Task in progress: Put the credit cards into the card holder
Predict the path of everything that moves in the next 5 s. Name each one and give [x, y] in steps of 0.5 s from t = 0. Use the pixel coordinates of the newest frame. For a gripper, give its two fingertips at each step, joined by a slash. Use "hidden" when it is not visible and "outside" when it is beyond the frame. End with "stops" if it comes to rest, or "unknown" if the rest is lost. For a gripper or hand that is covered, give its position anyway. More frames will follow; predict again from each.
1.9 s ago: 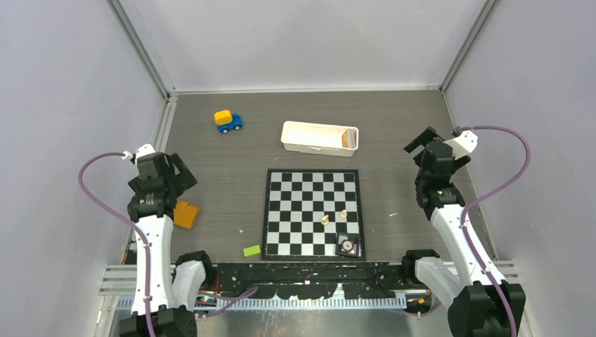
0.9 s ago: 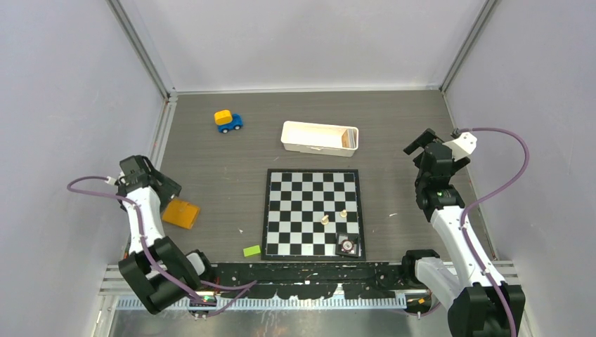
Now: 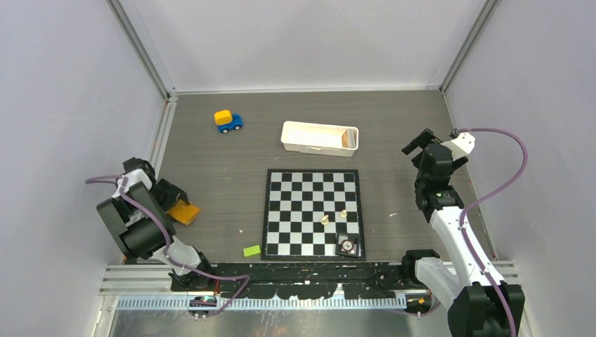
orange card holder: [183, 211] [204, 193] [227, 176] [264, 179] [288, 190] [301, 184] hidden [293, 182] [285, 174] [285, 168] [285, 169]
robot's left gripper: [177, 219]/[188, 204] [198, 196]/[210, 187] [221, 171]/[222, 171] [261, 168]/[262, 169] [286, 190]/[286, 191] [274, 176]/[287, 184] [260, 170]/[272, 153] [276, 186]/[286, 169] [279, 171]/[280, 170] [283, 156]/[284, 156] [286, 162]/[286, 162]
robot's right gripper: [416, 141]/[439, 158] [413, 142]/[436, 158] [387, 132]/[410, 142] [311, 165]/[325, 161] [293, 181]/[297, 177] [299, 181]/[300, 181] [303, 174]/[304, 173] [283, 180]/[283, 178] [289, 190]/[304, 169] [309, 165]/[320, 160] [296, 177]/[300, 174]

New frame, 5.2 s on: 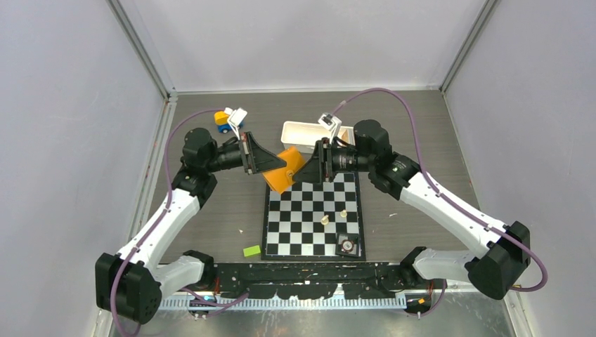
orange card holder: [284, 169] [283, 168] [283, 173] [281, 174] [276, 171] [274, 170] [272, 171] [285, 172] [298, 175] [304, 179] [300, 181]
robot's left gripper: [286, 162]/[286, 162] [285, 160]/[286, 160] [284, 166]/[285, 166] [282, 164]/[283, 164] [273, 165]/[274, 166] [271, 164]/[272, 164] [269, 165]/[269, 165] [256, 177]/[275, 175] [278, 188]/[300, 199] [288, 183]/[305, 191] [288, 186]/[288, 186]
robot's right gripper: [294, 176]/[298, 173] [289, 176]/[291, 174] [287, 184]/[287, 184] [288, 184]/[296, 178] [284, 166]/[298, 168] [286, 163]/[291, 164] [286, 162]/[286, 162] [295, 165]/[295, 165] [306, 168]/[306, 168] [307, 166]/[307, 166] [304, 165]/[311, 168]

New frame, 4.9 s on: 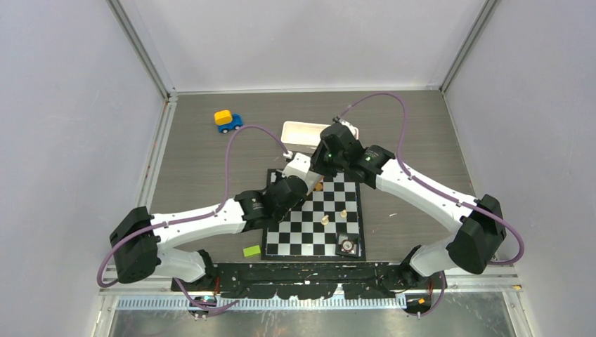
orange card holder: [304, 180] [290, 184] [282, 186] [281, 185] [279, 185] [277, 185] [284, 186] [288, 187] [283, 188] stops
robot's left gripper: [291, 183]/[292, 183] [274, 188]/[275, 188] [270, 194]/[270, 193] [270, 193]/[270, 192] [269, 192]/[269, 192] [266, 192]/[266, 192] [273, 192]/[273, 192] [278, 192]/[279, 192] [265, 197]/[265, 197] stops
robot's right gripper: [306, 166]/[308, 166] [296, 168]/[308, 172] [287, 186]/[294, 187] [286, 187]/[292, 188] [288, 189]/[293, 190] [286, 189]/[288, 189] [283, 185]/[284, 186] [284, 183]/[285, 183] [290, 185]/[294, 186] [292, 186]/[297, 187] [287, 188]/[291, 189]

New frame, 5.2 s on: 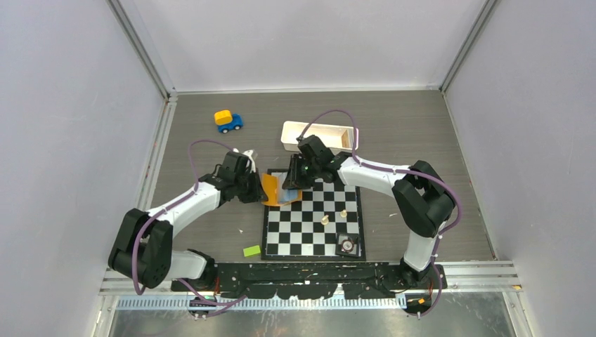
robot's left gripper: [266, 198]/[267, 198] [266, 199]/[267, 199] [259, 200]/[267, 199] [253, 192]/[274, 190] [262, 188]/[283, 185] [262, 188]/[284, 185] [261, 183]/[283, 180] [263, 189]/[274, 187] [267, 193]/[270, 192] stops
robot's right gripper: [283, 187]/[288, 188] [275, 184]/[284, 185] [287, 186]/[292, 187] [292, 189]/[296, 190] [291, 190]/[295, 191] [290, 191]/[294, 191] [282, 190]/[287, 190] [279, 192]/[284, 192] [287, 192]/[293, 192] [298, 192]/[304, 191] [311, 162]/[330, 161]

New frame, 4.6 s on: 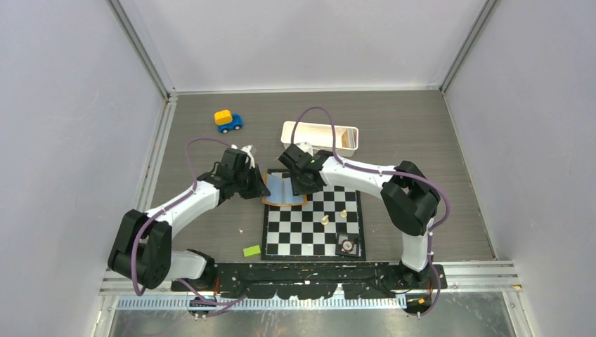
robot's right gripper: [298, 193]/[308, 191] [319, 154]/[339, 153] [341, 144]/[360, 144] [342, 140]/[360, 140] [346, 141]/[362, 141] [349, 141]/[363, 140] [350, 141]/[363, 140] [351, 140]/[364, 140] [354, 140]/[367, 139] stops

